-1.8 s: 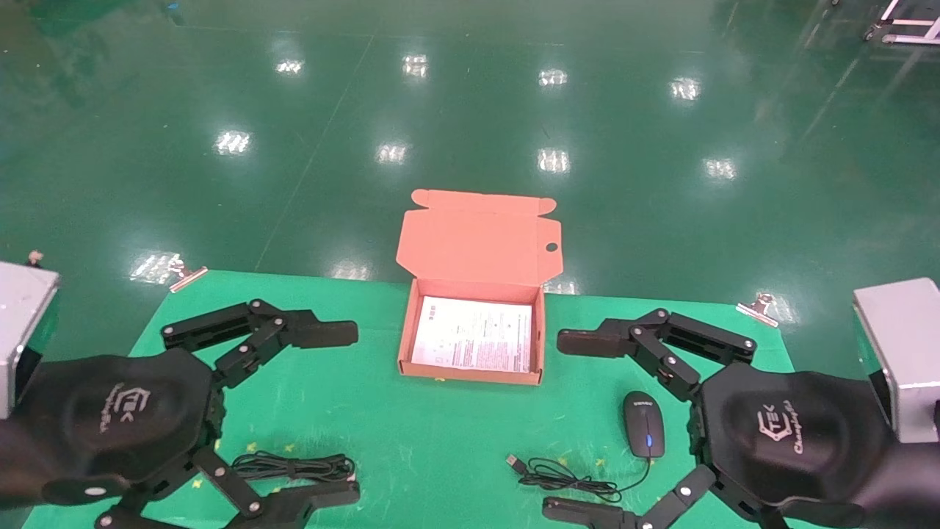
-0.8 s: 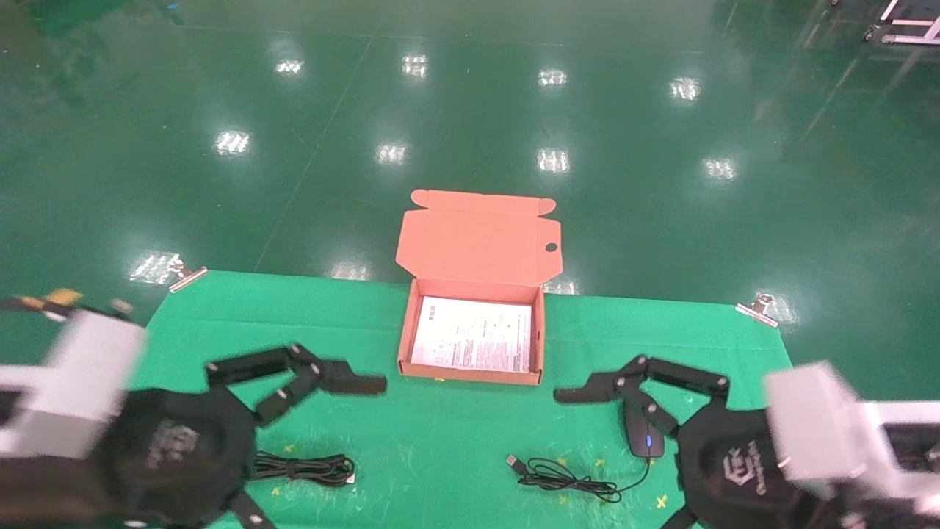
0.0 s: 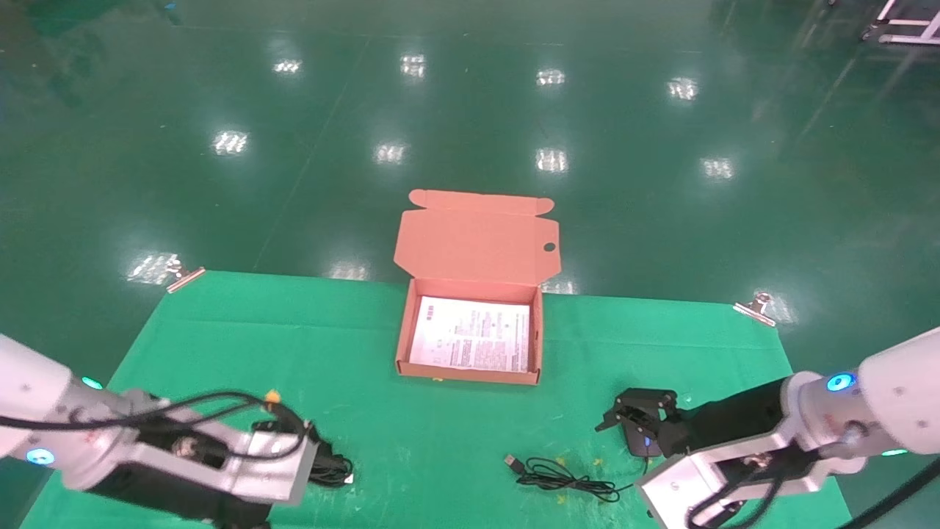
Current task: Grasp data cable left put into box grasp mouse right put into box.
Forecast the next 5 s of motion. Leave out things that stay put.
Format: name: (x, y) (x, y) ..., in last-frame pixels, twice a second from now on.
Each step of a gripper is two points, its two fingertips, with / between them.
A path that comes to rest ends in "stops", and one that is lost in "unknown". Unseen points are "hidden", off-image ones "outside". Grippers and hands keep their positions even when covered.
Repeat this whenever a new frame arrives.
coiled black data cable: (294, 469) (294, 469) (294, 469) (294, 469) (294, 469) (294, 469) (294, 469) (291, 459) (279, 369) (304, 224) (336, 152)
black wired mouse: (643, 425) (643, 425) (643, 425) (643, 425) (643, 425) (643, 425) (643, 425) (642, 424) (645, 384) (558, 272) (494, 220)
robot's left gripper: outside/(335, 481) outside/(295, 468) (278, 515)/(286, 453) (286, 499)/(288, 442) (284, 500)/(285, 444) (287, 495)/(288, 448) (290, 484)/(291, 460) (289, 471)/(289, 464) (269, 383)/(269, 379) (299, 223)/(299, 219) (323, 156)/(322, 152)
robot's right gripper: (646, 512)/(605, 445) (647, 504)/(610, 445) (627, 500)/(602, 439) (607, 512)/(590, 451) (603, 522)/(587, 462) (600, 517)/(587, 466) (594, 504)/(588, 478) (593, 491)/(591, 482) (623, 379)/(623, 376) (556, 200)/(557, 196) (470, 126)/(471, 122)

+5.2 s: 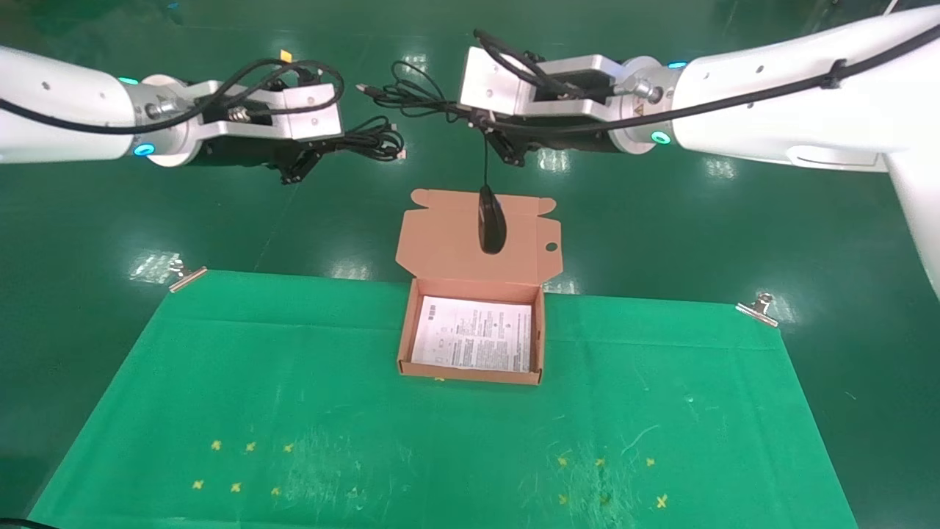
coiled black data cable: (342, 143) (305, 198) (264, 238) (260, 240) (260, 240) (345, 270) (438, 313) (477, 320) stops
black wired mouse: (491, 222) (470, 253) (469, 309) (458, 353) (449, 354) (460, 356) stops
robot's left gripper: (321, 159)/(320, 155) (293, 210)/(292, 205) (247, 245)/(247, 241) (242, 247)/(242, 243) (252, 251)/(251, 247) (343, 276)/(343, 273) (428, 313)/(428, 309) (464, 323)/(464, 319) (465, 312)/(465, 306) (460, 245)/(456, 221) (456, 296)/(442, 251)
robot's right gripper: (461, 129)/(462, 125) (451, 190)/(452, 187) (441, 255)/(441, 252) (469, 298)/(470, 296) (488, 319)/(489, 315) (532, 307)/(538, 293) (594, 307)/(609, 271) (616, 315)/(638, 263) (620, 308)/(642, 253) (646, 262)/(668, 201) (618, 317)/(639, 258)

